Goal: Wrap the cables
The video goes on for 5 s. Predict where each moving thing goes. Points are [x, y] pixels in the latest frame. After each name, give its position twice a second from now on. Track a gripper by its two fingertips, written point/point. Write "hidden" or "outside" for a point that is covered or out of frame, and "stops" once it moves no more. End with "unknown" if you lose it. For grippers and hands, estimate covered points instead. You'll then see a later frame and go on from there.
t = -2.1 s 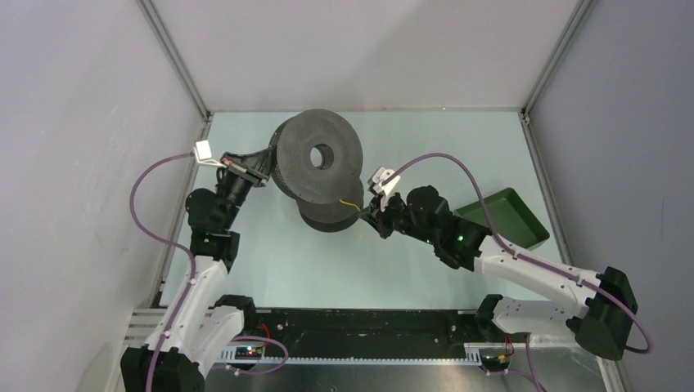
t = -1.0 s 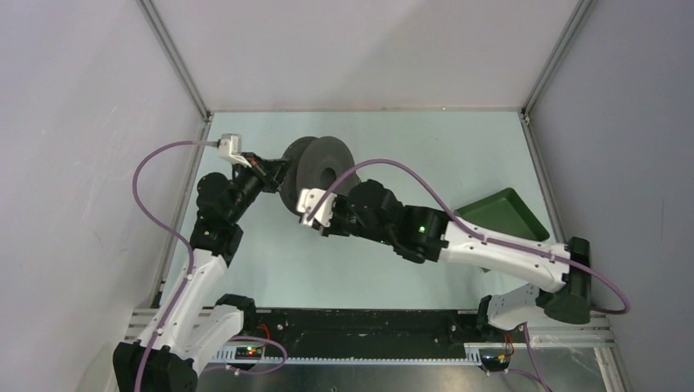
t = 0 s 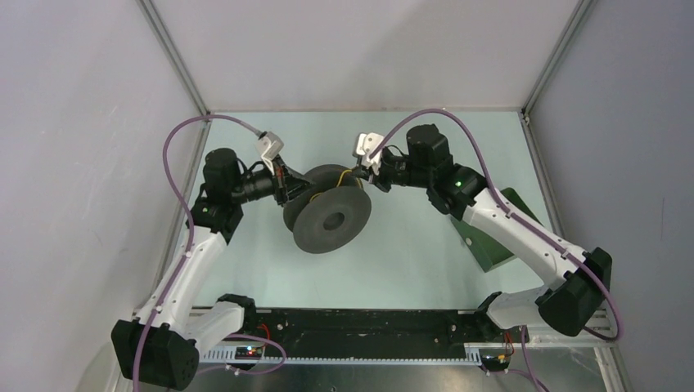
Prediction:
dark grey spool: [327, 208] [331, 200] [335, 192] [334, 185] [332, 179] [329, 172] [326, 169] stops
thin yellow cable: [335, 187] hidden hidden hidden hidden hidden [349, 184] hidden hidden hidden hidden
robot's left gripper: [316, 183]/[316, 183] [317, 173]/[317, 173] [315, 160]/[315, 160] [312, 153]/[312, 153] [303, 150]/[303, 150] [294, 150]/[294, 150] [292, 153]/[292, 153] stops
robot's right gripper: [352, 172]/[352, 172] [356, 174]/[356, 174] [357, 169]/[357, 169] [358, 167]/[358, 167] [357, 162]/[357, 162] stops

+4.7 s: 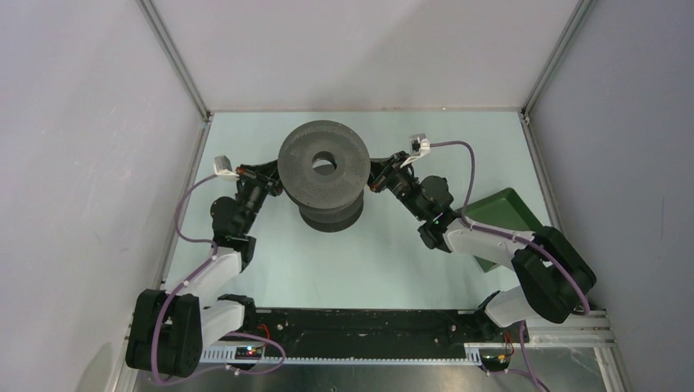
dark grey spool: [324, 168] [324, 167] [323, 167] [323, 166] [323, 166] [323, 166] [324, 167] [329, 173] [334, 179] [337, 183] [337, 184]
thin yellow cable: hidden hidden hidden hidden hidden [343, 175] [344, 176] [350, 178] [356, 181] [362, 183] hidden
robot's left gripper: [292, 155]/[292, 155] [292, 155]/[292, 155] [291, 155]/[291, 155] [291, 154]/[291, 154] [291, 155]/[291, 155] [291, 154]/[291, 154] [291, 155]/[291, 155] [296, 152]/[296, 152] [308, 157]/[308, 157] stops
robot's right gripper: [355, 159]/[355, 159] [355, 165]/[357, 164] [354, 171]/[358, 169] [353, 175]/[358, 171] [352, 181]/[358, 176] [349, 186]/[355, 180] [351, 187]/[358, 181] [360, 180]/[367, 174] [371, 179]/[378, 173] [383, 184]/[392, 176] [393, 193]/[403, 181]

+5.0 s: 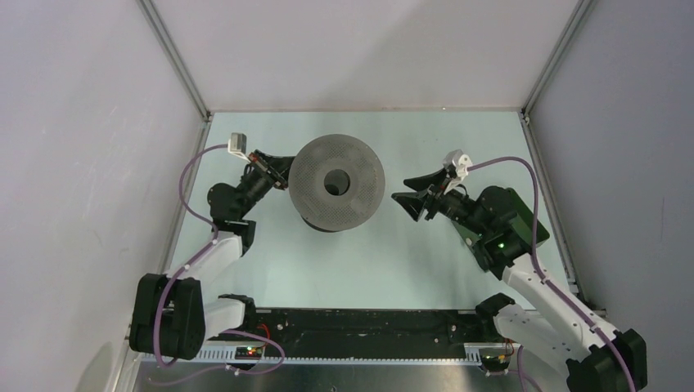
dark grey spool: [337, 184] [338, 186] [338, 187] [338, 186] [335, 178] [329, 172] [324, 167] stops
thin yellow cable: hidden hidden hidden hidden hidden [320, 192] [319, 190] [333, 178] hidden hidden hidden
robot's left gripper: [310, 156]/[310, 156] [312, 156]/[312, 156] [314, 157]/[314, 157] [314, 157]/[314, 157] [307, 152]/[307, 152] [294, 152]/[294, 152] [288, 150]/[288, 150] stops
robot's right gripper: [393, 193]/[403, 181] [396, 190]/[406, 174] [384, 191]/[392, 172] [376, 189]/[383, 171] [374, 184]/[374, 184] [367, 179]/[367, 179] [352, 184]/[352, 184] [338, 180]/[338, 180] [333, 178]/[333, 178] [339, 179]/[339, 179] [351, 175]/[353, 176]

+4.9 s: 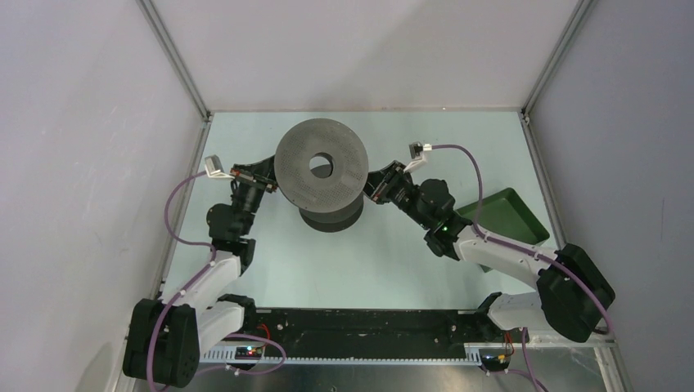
dark grey spool: [322, 168] [322, 168] [326, 173] [332, 181] [337, 185] [338, 184] [339, 183] [343, 181] [345, 179] [346, 179] [354, 182]
thin yellow cable: hidden hidden hidden hidden hidden hidden hidden hidden [332, 187] [375, 193] hidden
robot's left gripper: [286, 150]/[286, 150] [287, 150]/[287, 150] [289, 152]/[289, 152] [300, 159]/[300, 159] [308, 160]/[308, 160] [312, 162]/[312, 162] [313, 165]/[313, 165] [313, 167]/[313, 166] [310, 166]/[310, 166] [308, 168]/[308, 166] [313, 169]/[313, 169]
robot's right gripper: [351, 175]/[352, 176] [356, 175]/[359, 175] [372, 175]/[376, 175] [388, 169]/[395, 167] [375, 173]/[379, 171] [369, 176]/[369, 177] [368, 171]/[368, 171] [373, 167]/[373, 167] stops

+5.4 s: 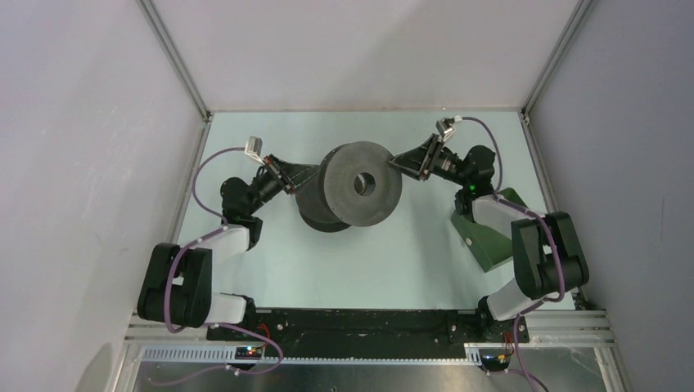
dark grey spool: [360, 184] [332, 230] [319, 265] [316, 285] [315, 280] [314, 274] [334, 247] [350, 224] [350, 220] [339, 200] [331, 183]
thin yellow cable: hidden [350, 240] [355, 290] [354, 323] [351, 322] [347, 321] [365, 280] [381, 246] [381, 242] [367, 224] [355, 207]
robot's left gripper: [320, 166]/[320, 166] [319, 161]/[319, 161] [311, 163]/[311, 163] [270, 178]/[276, 174] [261, 197]/[271, 190] [260, 192]/[270, 188] [289, 172]/[299, 183] [317, 185]/[324, 205] [328, 208]/[328, 208] [310, 187]/[310, 187] [302, 172]/[302, 172]
robot's right gripper: [390, 159]/[390, 162] [410, 161]/[411, 164] [390, 192]/[396, 190] [359, 297]/[359, 277] [345, 301]/[340, 285] [333, 269]/[333, 269] [374, 214]/[374, 214] [378, 214]/[378, 214] [375, 206]/[375, 203] [397, 180]/[408, 167] [373, 229]/[387, 216]

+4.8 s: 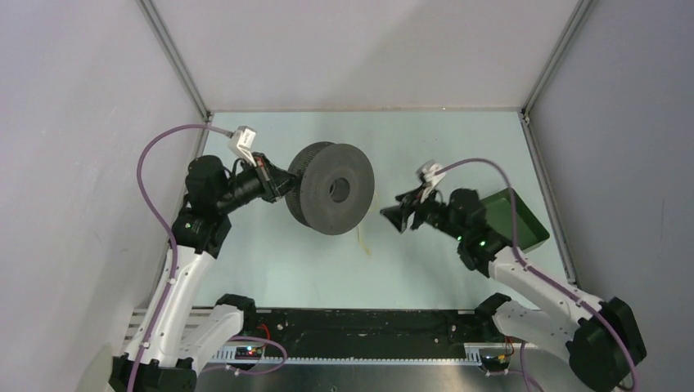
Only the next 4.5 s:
dark grey spool: [331, 187] [330, 173] [330, 165] [327, 161] [320, 156] [317, 158] [320, 173] [320, 182] [313, 175] [308, 168]
thin yellow cable: [357, 211] [351, 199] [348, 192] [349, 187] [353, 179] [351, 182] [339, 205] [330, 223] [324, 214] [319, 205]
robot's left gripper: [303, 176]/[303, 176] [300, 163]/[300, 163] [297, 160]/[297, 160] [298, 161]/[298, 161] [292, 160]/[292, 160] [283, 157]/[283, 157] [286, 167]/[286, 167] [296, 175]/[296, 175] [288, 169]/[288, 169] [283, 167]/[283, 167]
robot's right gripper: [381, 209]/[395, 197] [367, 233]/[381, 219] [360, 228]/[374, 216] [364, 220]/[367, 217] [384, 199]/[384, 199] [372, 229]/[372, 229] [333, 210]/[333, 210] [312, 179]/[315, 173] [355, 239]/[364, 226] [340, 251]/[349, 236]

